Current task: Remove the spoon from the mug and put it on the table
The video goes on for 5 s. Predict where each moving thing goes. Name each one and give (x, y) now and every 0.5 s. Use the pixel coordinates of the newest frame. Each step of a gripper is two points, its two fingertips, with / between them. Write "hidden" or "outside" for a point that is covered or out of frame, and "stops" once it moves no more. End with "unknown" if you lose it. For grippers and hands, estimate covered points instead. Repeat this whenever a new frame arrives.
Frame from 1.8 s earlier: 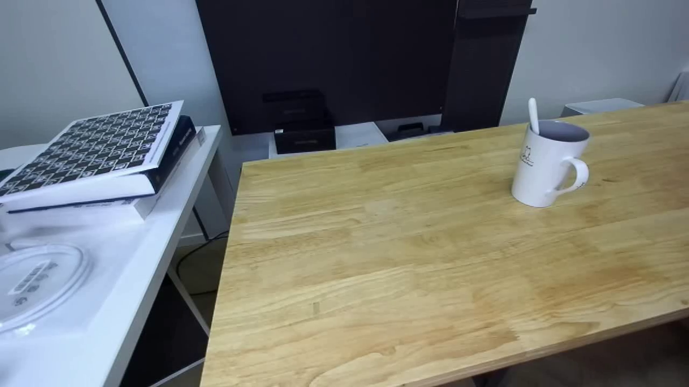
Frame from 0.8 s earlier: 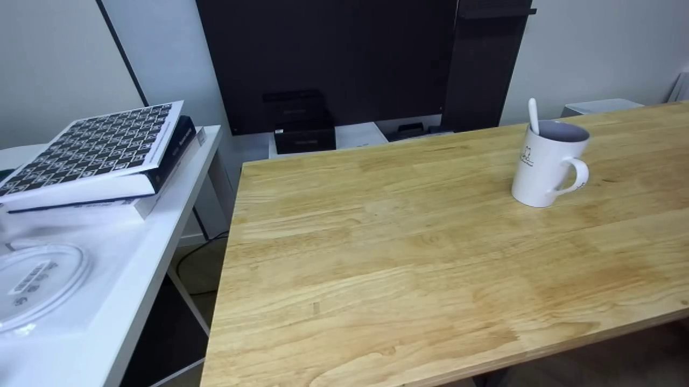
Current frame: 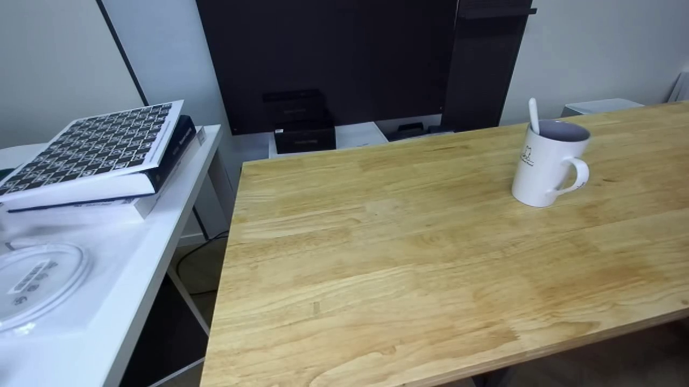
gripper: outside outside/(620, 0) (607, 2)/(603, 4) (597, 29)/(594, 32) (563, 56)/(565, 61) (558, 86)/(559, 94) (561, 94)/(554, 104) (546, 92)/(536, 103) (533, 103)/(523, 115) stops

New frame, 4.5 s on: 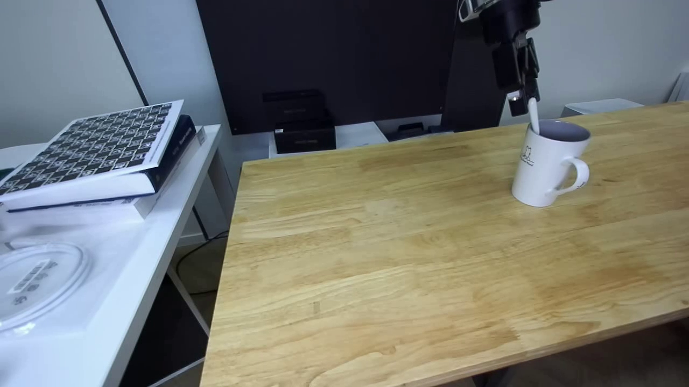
metal spoon with white handle: (537, 144) (537, 144) (537, 144) (537, 144) (537, 144) (538, 137) (542, 108) (550, 63) (564, 30) (590, 14) hidden
gripper: (531, 104)/(519, 116) (534, 102)/(522, 114) (538, 105)/(526, 116) (538, 113)/(530, 121) (536, 117)/(534, 119) (536, 110)/(533, 112) (539, 69)/(537, 71) (546, 20)/(543, 21) outside outside outside

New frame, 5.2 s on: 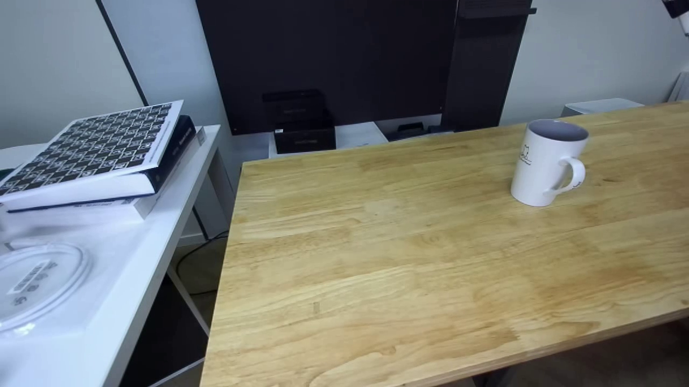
metal spoon with white handle: hidden hidden hidden hidden hidden hidden (684, 140) (683, 146) (682, 149) (656, 143) (616, 133)
gripper: (684, 12)/(682, 15) outside outside outside outside outside/(686, 100) (683, 110)/(679, 109) (681, 121)/(676, 121) (674, 129)/(669, 129) (635, 125)/(631, 127) (581, 113)/(576, 115)

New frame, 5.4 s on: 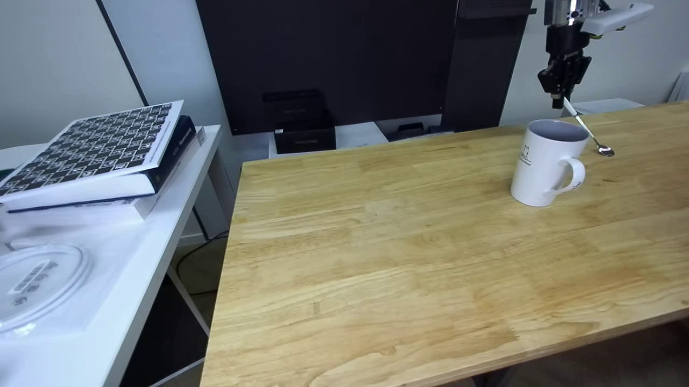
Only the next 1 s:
metal spoon with white handle: (584, 125) (604, 131) (627, 139)
gripper: (562, 106)/(558, 108) (583, 111)/(578, 113) (597, 121)/(592, 123)

